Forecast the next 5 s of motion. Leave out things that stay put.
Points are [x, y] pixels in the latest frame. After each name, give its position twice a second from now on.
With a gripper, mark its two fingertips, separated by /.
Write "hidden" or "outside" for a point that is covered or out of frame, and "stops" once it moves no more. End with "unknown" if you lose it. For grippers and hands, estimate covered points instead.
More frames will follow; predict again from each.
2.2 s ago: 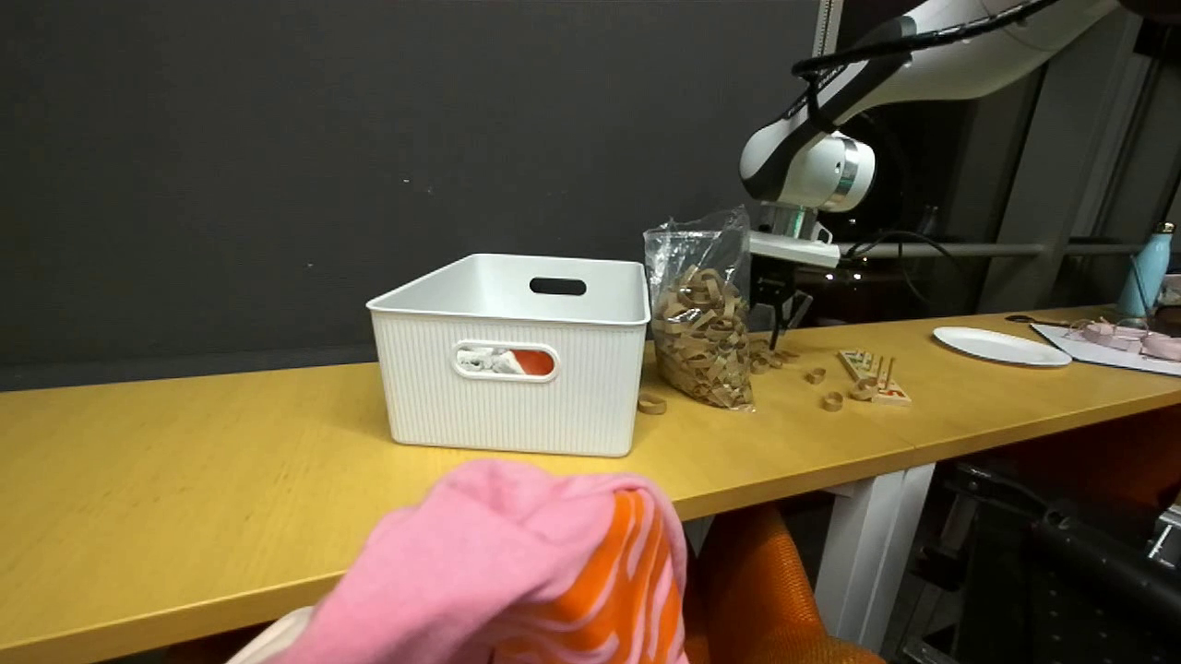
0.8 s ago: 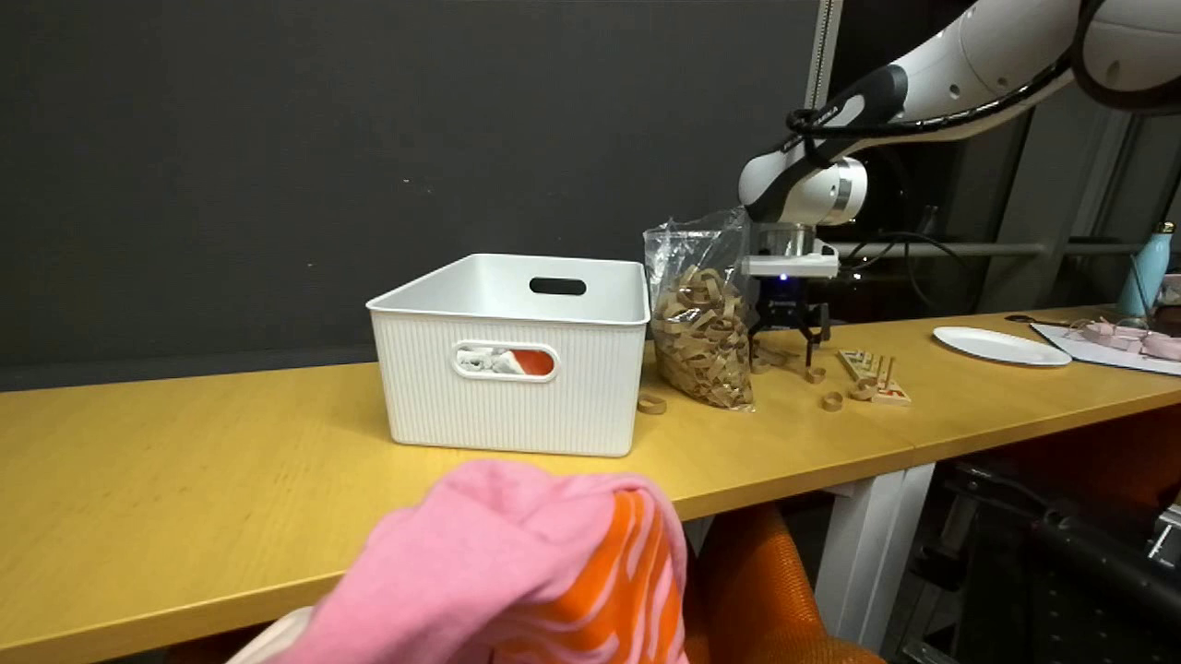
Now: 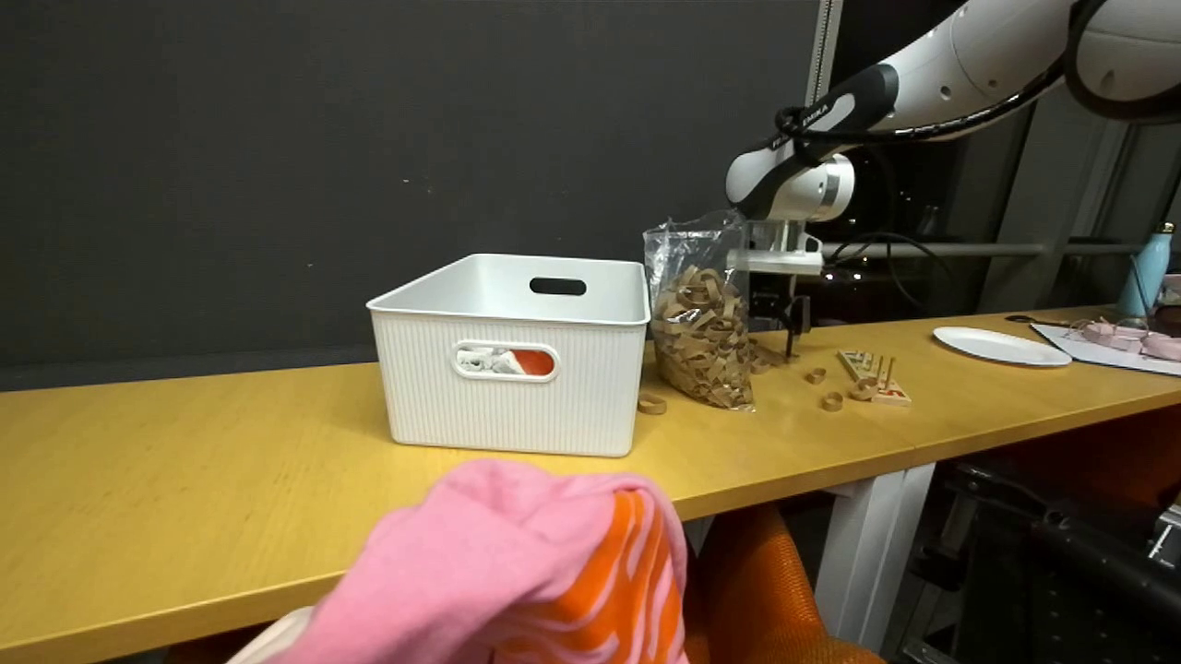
tan rubber band: [758, 350] [758, 350] hidden hidden hidden hidden [719, 239] [690, 192] [683, 179] [724, 164] [766, 144]
gripper: [787, 355]/[735, 351] [785, 357]/[734, 352] [779, 362]/[736, 357] [760, 359]/[745, 358] [750, 350]/[748, 349] [747, 305]/[745, 305] [723, 229]/[721, 228] [691, 184]/[689, 184] [687, 175]/[684, 175] [731, 159]/[727, 158] [770, 144]/[767, 144]

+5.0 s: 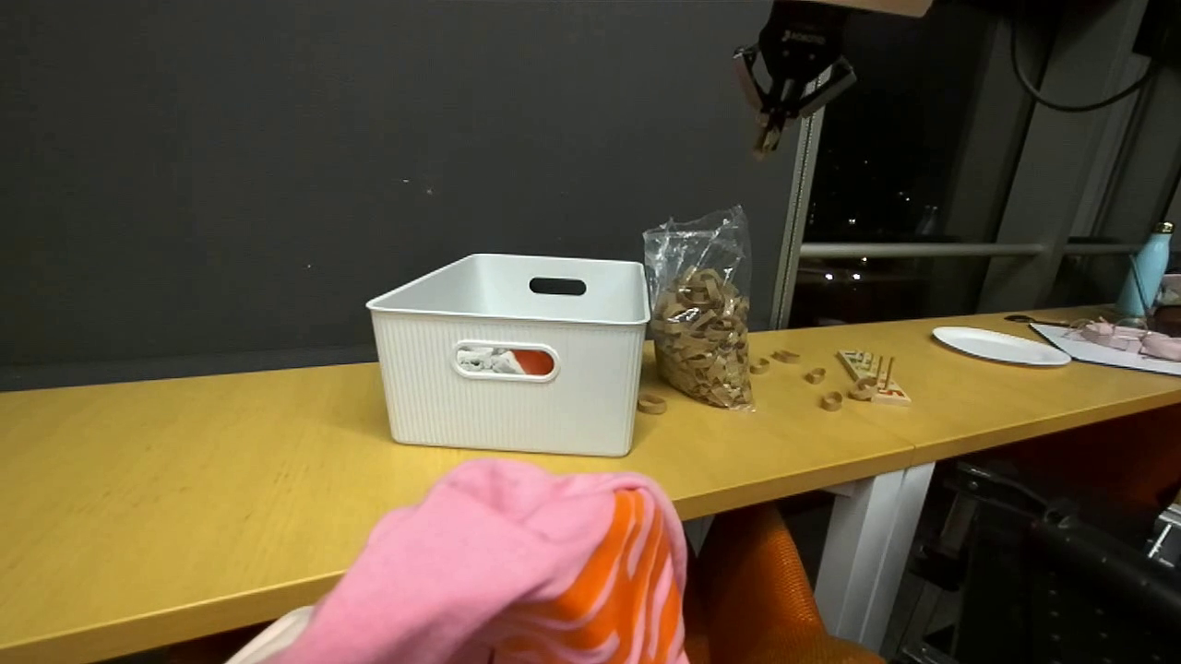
tan rubber band: [766, 144] [772, 176] [744, 198] [711, 211] [696, 230] [692, 282] stops
gripper: [770, 144]/[767, 144] [782, 176]/[779, 176] [744, 214]/[740, 213] [712, 212]/[709, 212] [701, 213]/[694, 212] [717, 213]/[674, 208] [753, 192]/[687, 186] [888, 202]/[818, 204] [950, 254]/[892, 268] [931, 294]/[895, 318] [875, 318]/[854, 347]

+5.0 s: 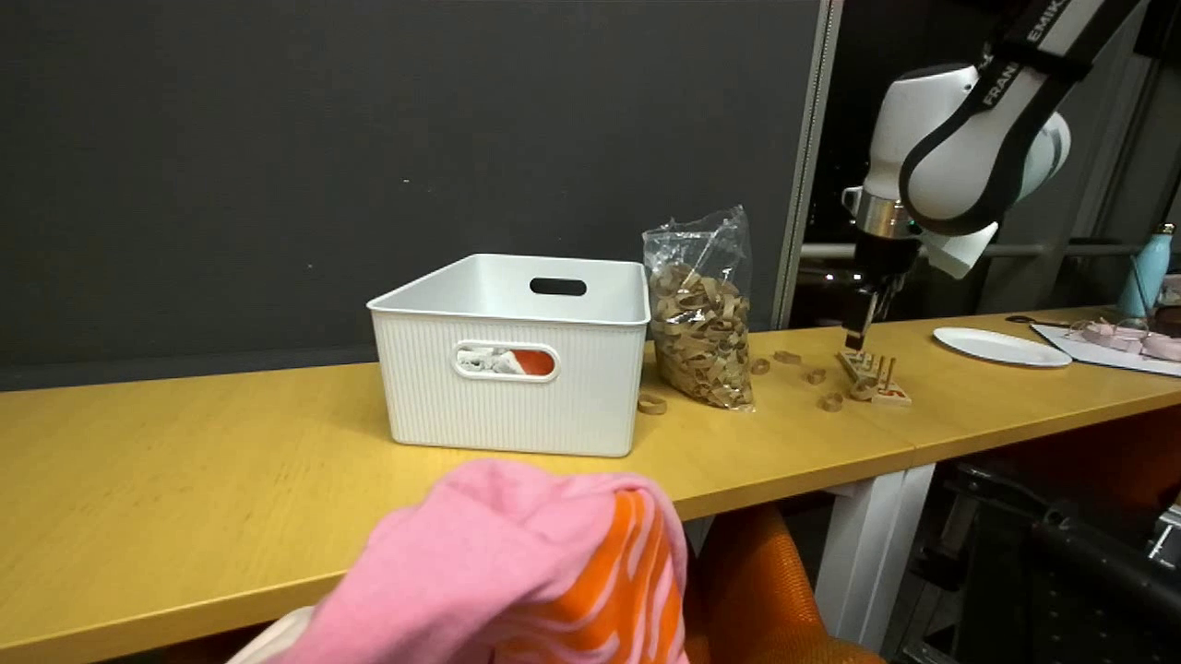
gripper: [875, 318]/[854, 347] [833, 345]/[821, 376] [828, 347]/[821, 374] [813, 356]/[809, 380] [816, 370]/[812, 394] [817, 377]/[814, 396] [815, 383]/[813, 388] [819, 381]/[819, 382] [826, 376]/[826, 376] [817, 381]/[817, 386] [820, 389]/[819, 409]

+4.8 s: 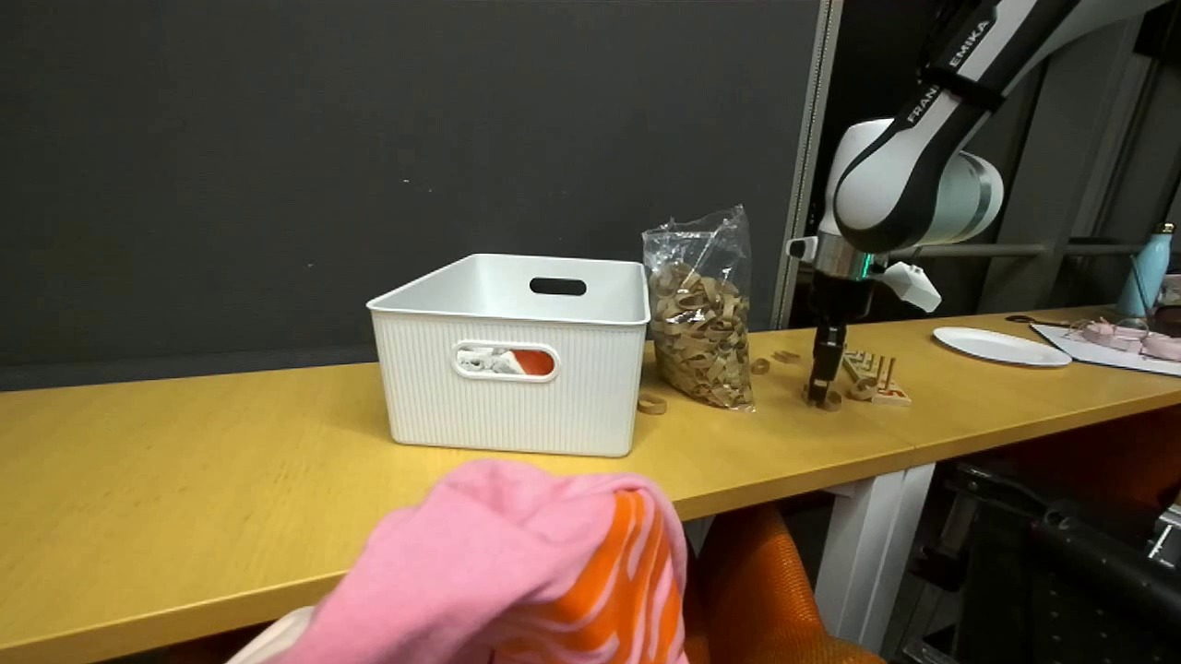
tan rubber band: [814, 391] [817, 393] [817, 394] [819, 392] [828, 386] [839, 384] [821, 398] stops
tan rubber band: [830, 400] hidden [840, 403] [843, 404] [848, 400] [864, 398] [869, 408] [871, 408] [860, 404] stops
gripper: [817, 385]/[816, 399] [827, 395]/[827, 419] [826, 399]/[825, 410] [825, 403]/[825, 403] [836, 388]/[836, 389] [859, 387]/[858, 391] [863, 383]/[859, 401] [857, 389]/[853, 408] [853, 396]/[852, 400] [854, 398]/[853, 399] [840, 385]/[839, 387]

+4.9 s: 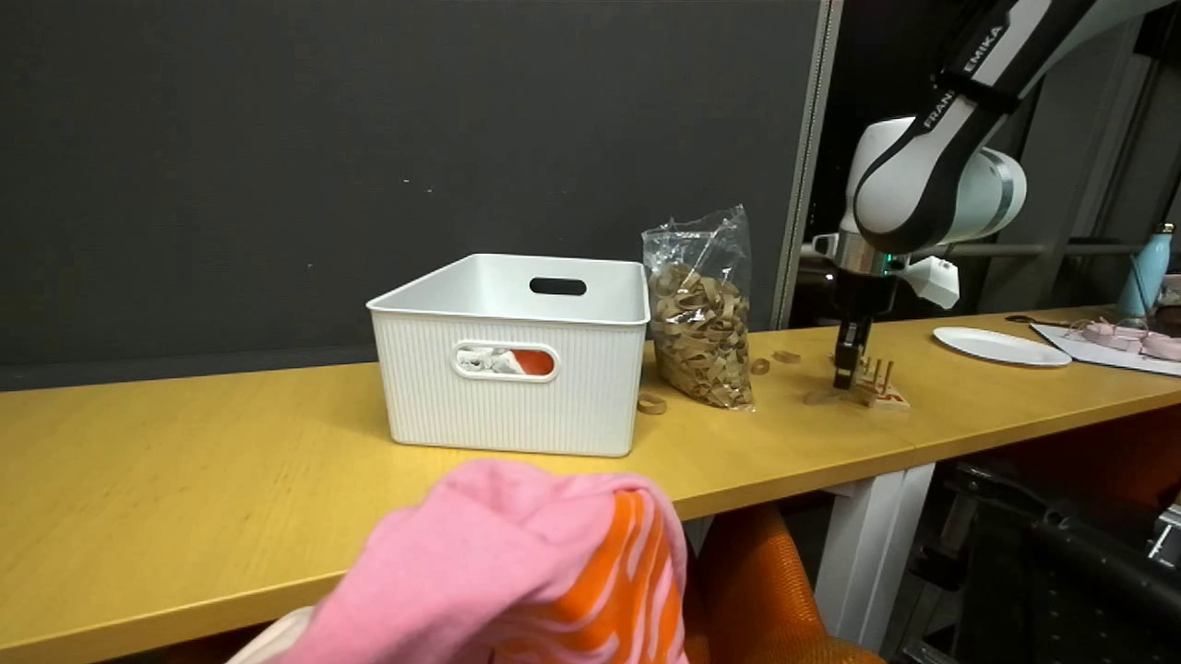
tan rubber band: [821, 398] [821, 398] [821, 398] [821, 398] [820, 390] [818, 333] [816, 225] [761, 180] [721, 197] [708, 208] [695, 218]
tan rubber band: [858, 395] [854, 399] [849, 404] [850, 404] [848, 395] [847, 338] [838, 236] [787, 191] [749, 212] [733, 221] [716, 229]
tan rubber band: [856, 382] [852, 385] [847, 387] [847, 387] [843, 381] [840, 325] [832, 223] [783, 178] [744, 197] [728, 207] [712, 217]
gripper: [843, 386]/[842, 388] [828, 388]/[828, 390] [831, 390]/[827, 403] [825, 400]/[823, 407] [825, 394]/[825, 395] [824, 339]/[824, 340] [814, 228]/[814, 229] [767, 177]/[766, 178] [729, 198]/[728, 199] [695, 205]/[695, 206] [695, 215]/[694, 216]

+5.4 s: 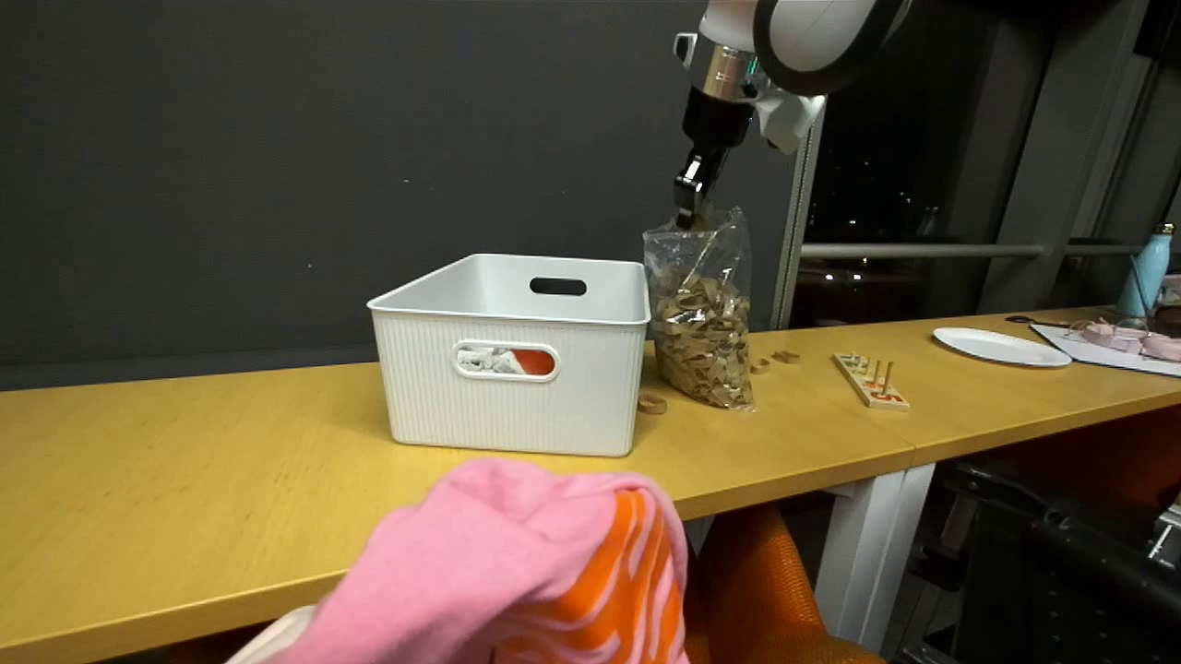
tan rubber band: [685, 227] [686, 255] [687, 278] stops
tan rubber band: [703, 236] [702, 261] [701, 282] stops
tan rubber band: [699, 225] [698, 252] [697, 275] stops
gripper: [686, 220]/[682, 225] [698, 206]/[682, 229] [773, 174]/[748, 202] [855, 203]/[829, 216] [887, 257]/[860, 259] [868, 292]/[840, 296] [845, 326]/[817, 333] [825, 339]/[797, 346] [807, 343]/[779, 350] [790, 354]/[775, 358] [775, 356]/[774, 357]

